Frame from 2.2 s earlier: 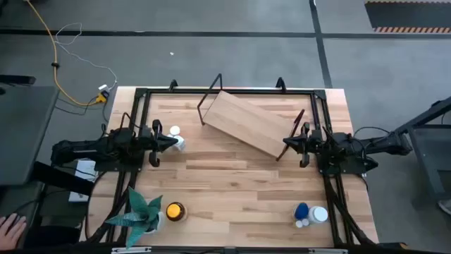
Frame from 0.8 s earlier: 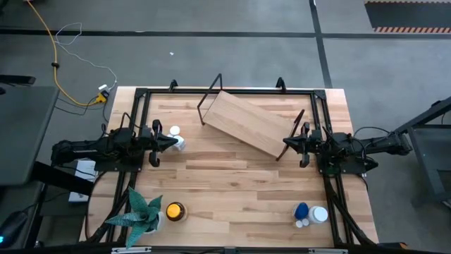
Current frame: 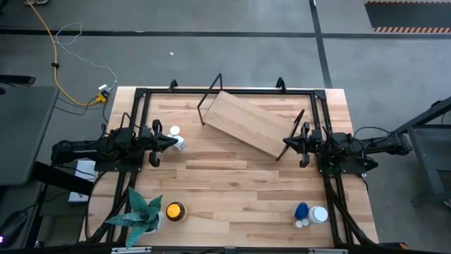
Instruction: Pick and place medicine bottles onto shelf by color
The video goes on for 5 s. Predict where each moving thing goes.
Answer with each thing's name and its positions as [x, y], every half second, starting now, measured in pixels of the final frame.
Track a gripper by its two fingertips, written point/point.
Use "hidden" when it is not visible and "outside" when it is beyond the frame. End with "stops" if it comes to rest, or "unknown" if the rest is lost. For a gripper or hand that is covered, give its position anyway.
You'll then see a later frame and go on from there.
robot's left gripper: [178, 141]/[178, 141] [178, 141]/[178, 141] [178, 141]/[178, 141] [178, 141]/[178, 141] [178, 141]/[178, 141] [178, 141]/[178, 141] [178, 141]/[178, 141] [178, 140]/[178, 140] [177, 136]/[177, 139] [177, 134]/[177, 143] [171, 128]/[175, 138]

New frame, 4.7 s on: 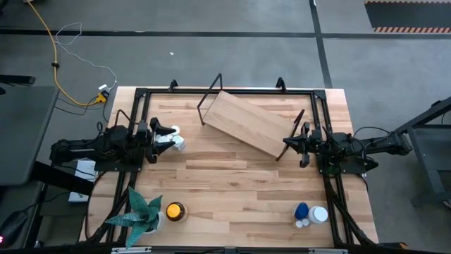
white medicine bottle: [168, 140] [168, 140] [168, 140] [169, 140] [170, 140] [171, 140] [173, 140] [173, 139] [184, 134] [209, 123] hidden
robot's left gripper: [176, 131]/[176, 142] [167, 130]/[173, 138] [161, 140]/[169, 150] [160, 137]/[169, 146] [161, 138]/[169, 147] [165, 138]/[173, 147] [167, 138]/[174, 147] [168, 142]/[172, 148] [174, 125]/[179, 132] [214, 112]/[218, 120] [236, 96]/[242, 101]

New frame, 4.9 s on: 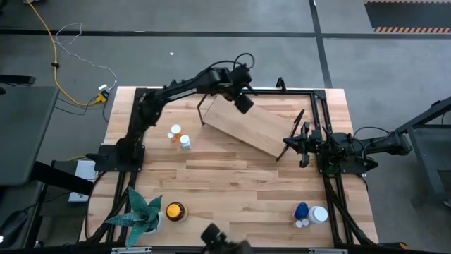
robot's left gripper: [237, 95]/[243, 101] [228, 97]/[235, 102] [229, 96]/[236, 100] [229, 96]/[235, 101] [228, 96]/[236, 102] [230, 87]/[239, 94] [234, 79]/[241, 90] [220, 112]/[225, 125] [191, 131]/[195, 141] [183, 130]/[189, 139] [183, 130]/[189, 139]

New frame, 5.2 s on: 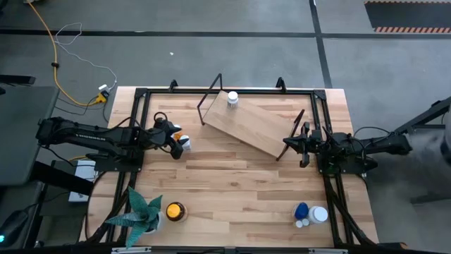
white bottle with teal label: [185, 143] [185, 143] [185, 143] [185, 143] [185, 143] [189, 144] [209, 140] [227, 112] hidden hidden hidden
robot's left gripper: [182, 130]/[189, 139] [182, 131]/[189, 142] [185, 131]/[192, 142] [184, 132]/[192, 141] [185, 136]/[192, 144] [190, 138]/[194, 143] [211, 131]/[213, 137] [228, 109]/[231, 115] [228, 103]/[232, 109] stops

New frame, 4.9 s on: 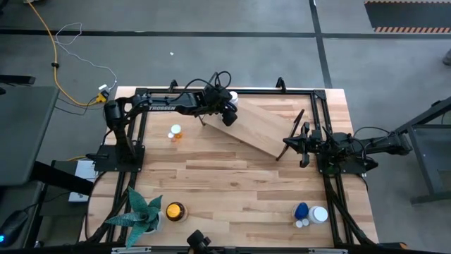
robot's left gripper: [227, 101]/[233, 108] [234, 96]/[239, 105] [213, 127]/[214, 136] [186, 127]/[185, 137] [186, 129]/[185, 139] [187, 130]/[186, 140] [187, 130]/[186, 140] [187, 129]/[186, 139] stops
robot's right gripper: [283, 140]/[283, 140] [283, 140]/[283, 140] [283, 140]/[283, 140] [283, 140]/[283, 140] [296, 140]/[296, 140] [276, 140]/[275, 136] [275, 145]/[277, 135] [309, 182]/[323, 176] [317, 210]/[333, 206] [315, 211]/[331, 208] [314, 212]/[330, 210]

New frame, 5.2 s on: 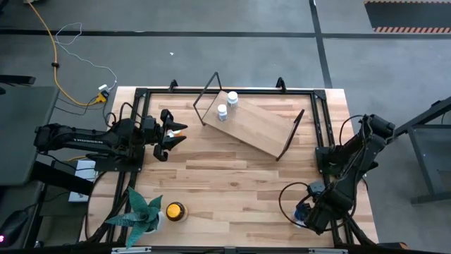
large white bottle: hidden hidden hidden hidden [302, 214] [272, 184] [268, 136] [271, 121] [273, 121] [275, 122] [283, 125]
blue-capped bottle: [301, 211] [301, 211] [301, 211] [298, 209] [293, 206] stops
small white-capped vial: [299, 224] [299, 224] [299, 224] [295, 225] [288, 227] stops
small white-capped vial: [305, 222] hidden [305, 222] [301, 223] [295, 225] stops
robot's right gripper: [312, 215]/[327, 212] [315, 218]/[330, 214] [317, 218]/[329, 214] [321, 221]/[330, 216] [314, 218]/[323, 211] [282, 185]/[288, 177] [274, 133]/[282, 127] [274, 123]/[281, 117] [273, 122]/[280, 116] [277, 120]/[284, 114] [286, 125]/[293, 119]

